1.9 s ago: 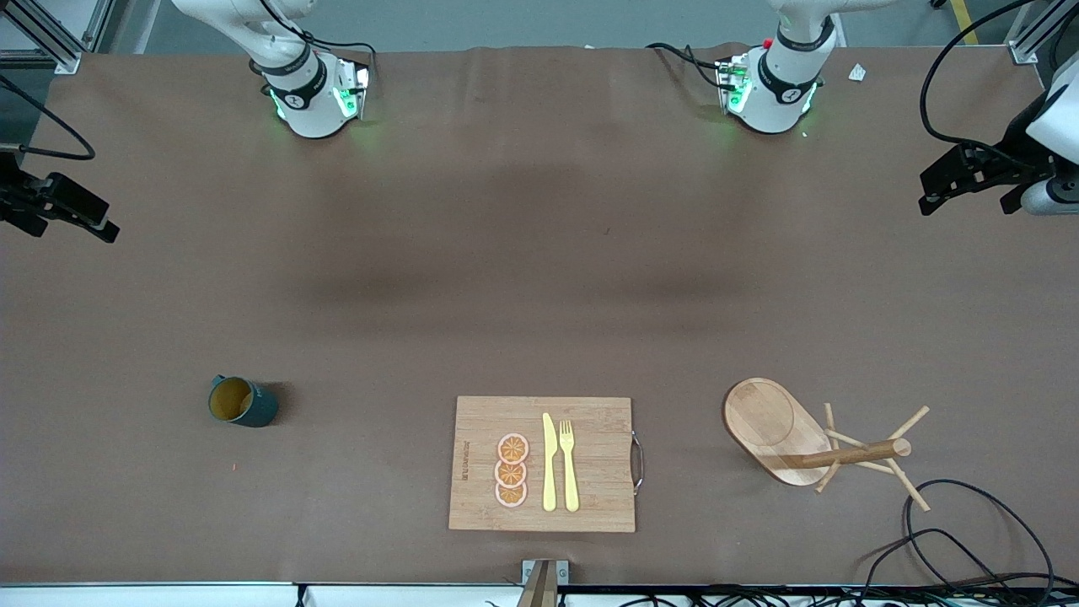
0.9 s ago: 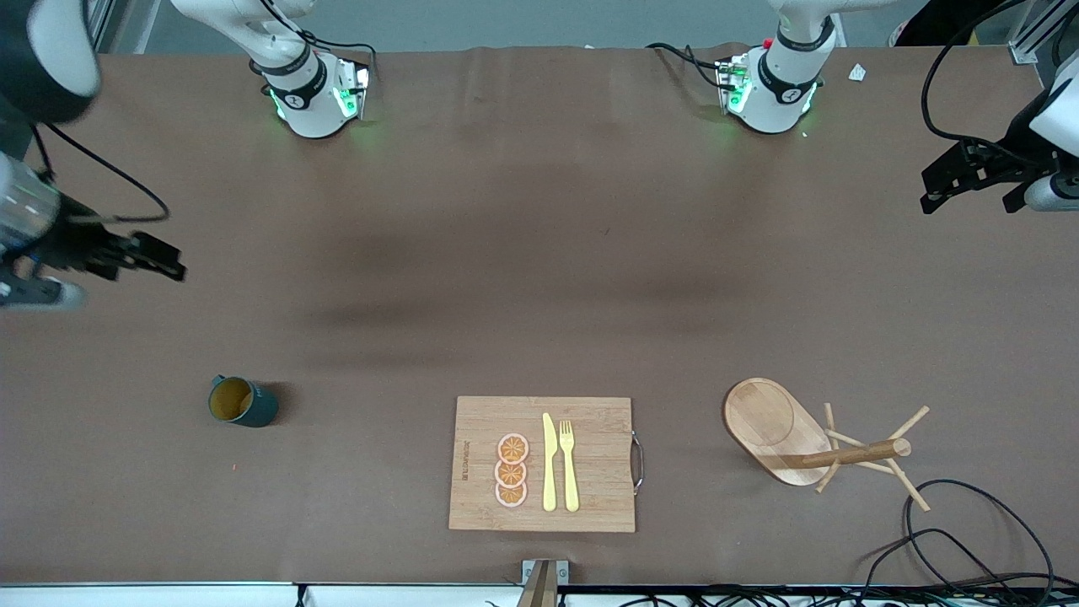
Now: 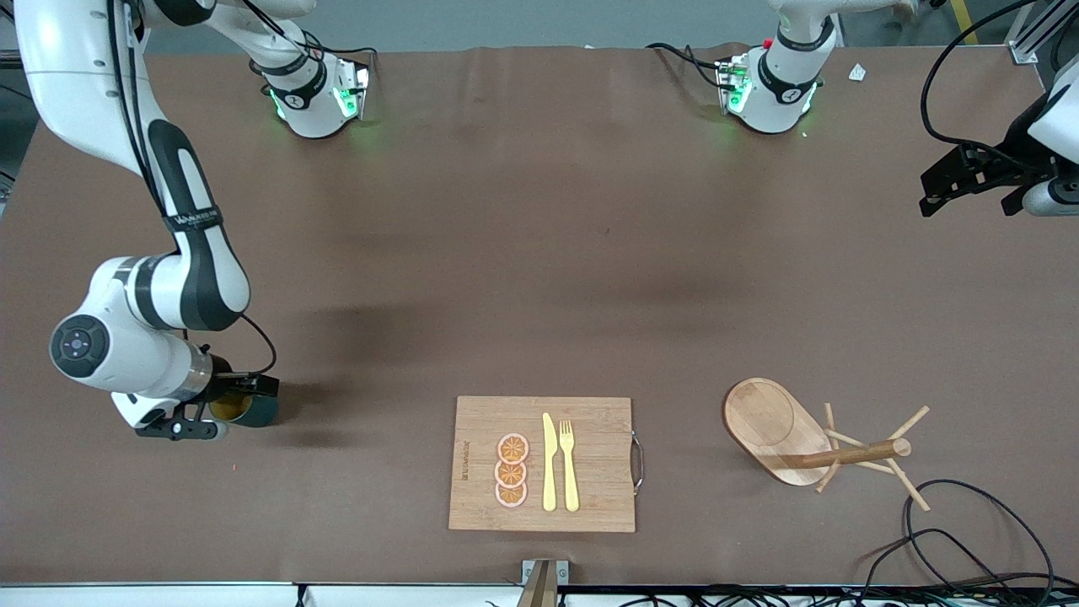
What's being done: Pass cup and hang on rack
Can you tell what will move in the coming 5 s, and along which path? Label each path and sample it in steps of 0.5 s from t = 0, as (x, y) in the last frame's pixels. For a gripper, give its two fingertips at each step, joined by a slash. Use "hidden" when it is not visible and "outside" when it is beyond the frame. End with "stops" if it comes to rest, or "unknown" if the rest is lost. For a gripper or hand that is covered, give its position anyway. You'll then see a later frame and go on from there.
dark teal mug: (243, 401) (243, 401) (255, 396) (299, 385) (425, 359) (542, 334) (558, 328) stops
robot's left gripper: (926, 211)/(1001, 210) (926, 212)/(1001, 210) (926, 212)/(1002, 211) (928, 212)/(1004, 211) (927, 214)/(1002, 213) (927, 214)/(1002, 213) (927, 215)/(1002, 214) (926, 218)/(1000, 217) (843, 233)/(911, 228) (764, 234)/(829, 224) (669, 240)/(729, 220)
robot's right gripper: (224, 388)/(271, 390) (241, 399)/(267, 397) (250, 404)/(253, 403) (310, 386)/(313, 386) (459, 346)/(461, 346) (555, 318)/(558, 318) (575, 317)/(577, 316) (567, 323)/(587, 318) (531, 349)/(581, 342) (356, 381)/(412, 386) (156, 386)/(210, 398)

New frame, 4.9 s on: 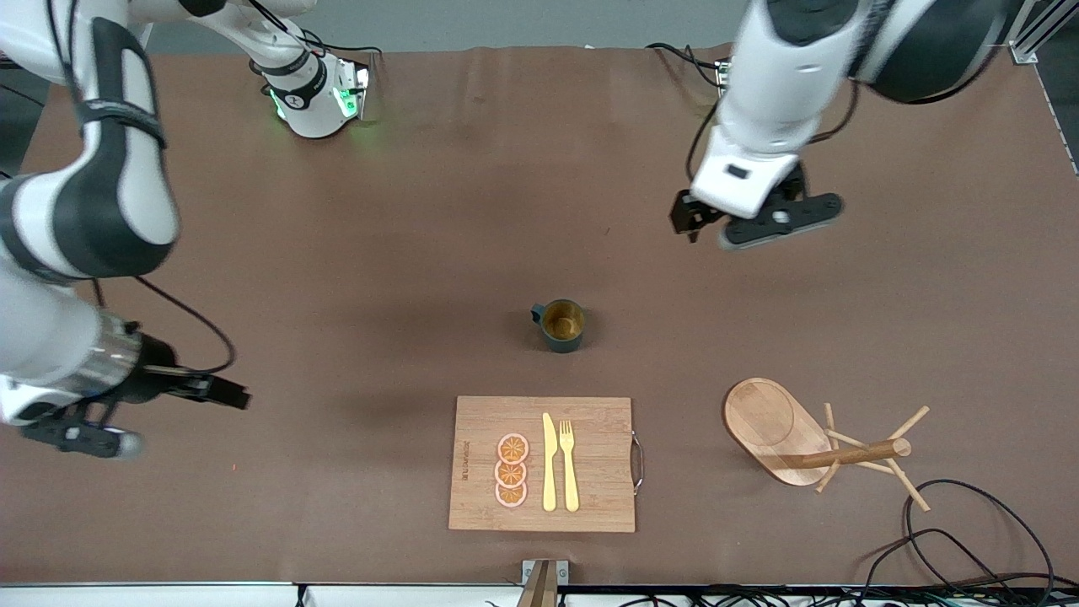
robot's left gripper: (694, 236)/(756, 219) (582, 267)/(634, 244) (529, 280)/(573, 255) (518, 298)/(555, 272) (522, 322)/(552, 296) (517, 333)/(548, 308) (520, 332)/(550, 307) (530, 329)/(557, 304) (533, 324)/(555, 303) (538, 322)/(555, 306) (544, 320)/(552, 311)
robot's right gripper: (193, 389)/(247, 401) (74, 349)/(133, 358) (56, 302)/(119, 310) (59, 260)/(122, 268) (61, 247)/(124, 254) (52, 249)/(116, 254) (50, 249)/(115, 255) (44, 249)/(110, 255) (41, 249)/(108, 255) (31, 235)/(100, 240) (27, 224)/(96, 230)

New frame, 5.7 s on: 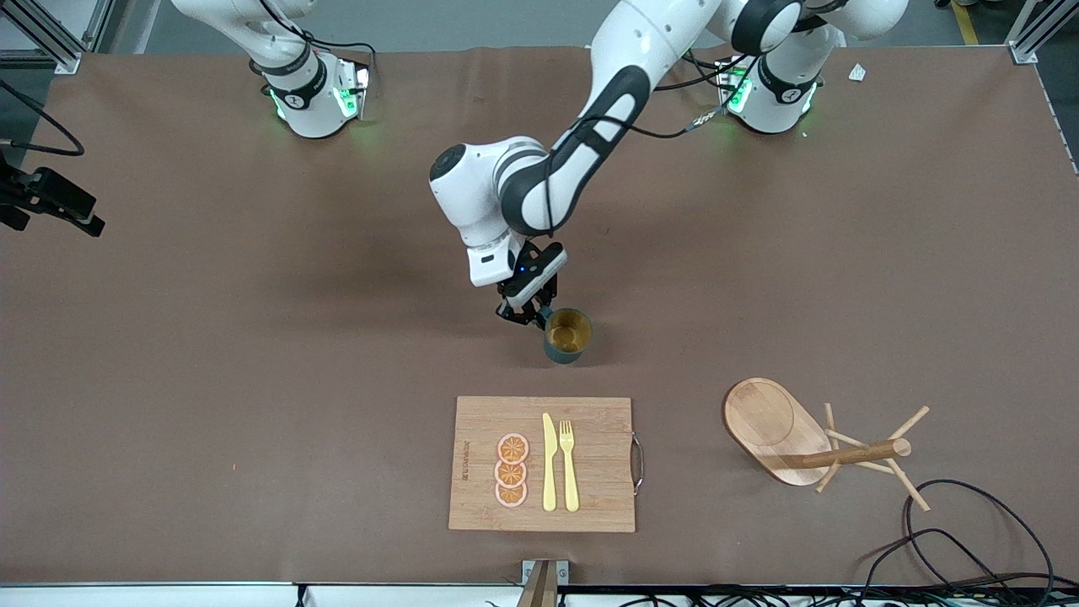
dark teal mug: (566, 336) (607, 352) (688, 377) (741, 402) (791, 423) (783, 422) (781, 420) (788, 421) (793, 424) (797, 427) (803, 429)
robot's left gripper: (543, 326)/(550, 319) (575, 337)/(583, 328) (655, 358)/(662, 347) (715, 386)/(719, 374) (778, 411)/(778, 398) (760, 413)/(760, 400) (784, 405)/(783, 393) (805, 409)/(803, 397) (805, 412)/(803, 400) (802, 414)/(800, 402) (814, 417)/(811, 405)

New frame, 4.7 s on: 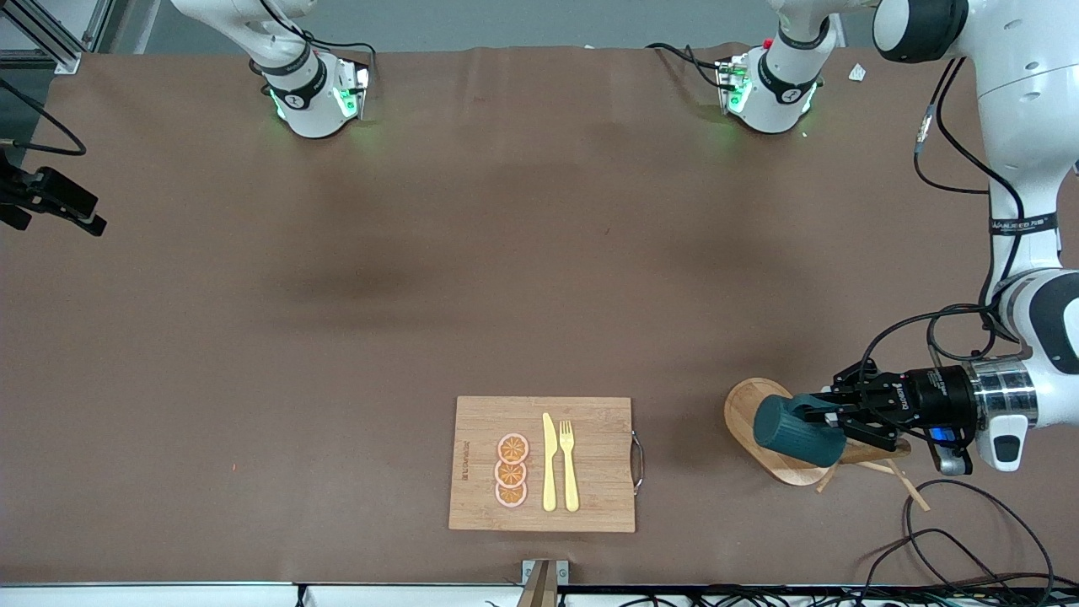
dark teal mug: (799, 428) (805, 430) (810, 431) (814, 432) (817, 433) (821, 434) stops
robot's left gripper: (806, 416)/(804, 404) (815, 417)/(813, 405) (818, 418)/(815, 406) (822, 420)/(819, 408) (823, 420)/(820, 408) (829, 422)/(826, 410) (839, 424)/(835, 412) (838, 426)/(835, 414) (841, 427)/(837, 414) (857, 445)/(841, 398) (885, 434)/(870, 383)

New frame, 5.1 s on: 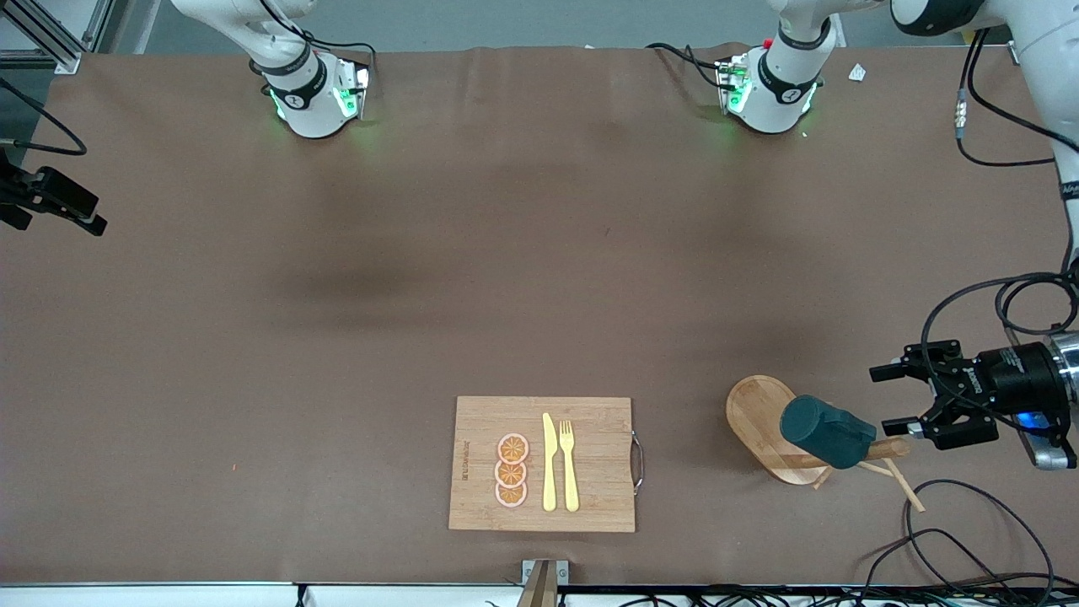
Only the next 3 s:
robot's left gripper: (884, 427)/(872, 377) (868, 373)/(891, 334) (867, 326)/(929, 304) (944, 266)/(1010, 251) (899, 212)/(965, 202) (878, 199)/(946, 191) (887, 196)/(957, 188)

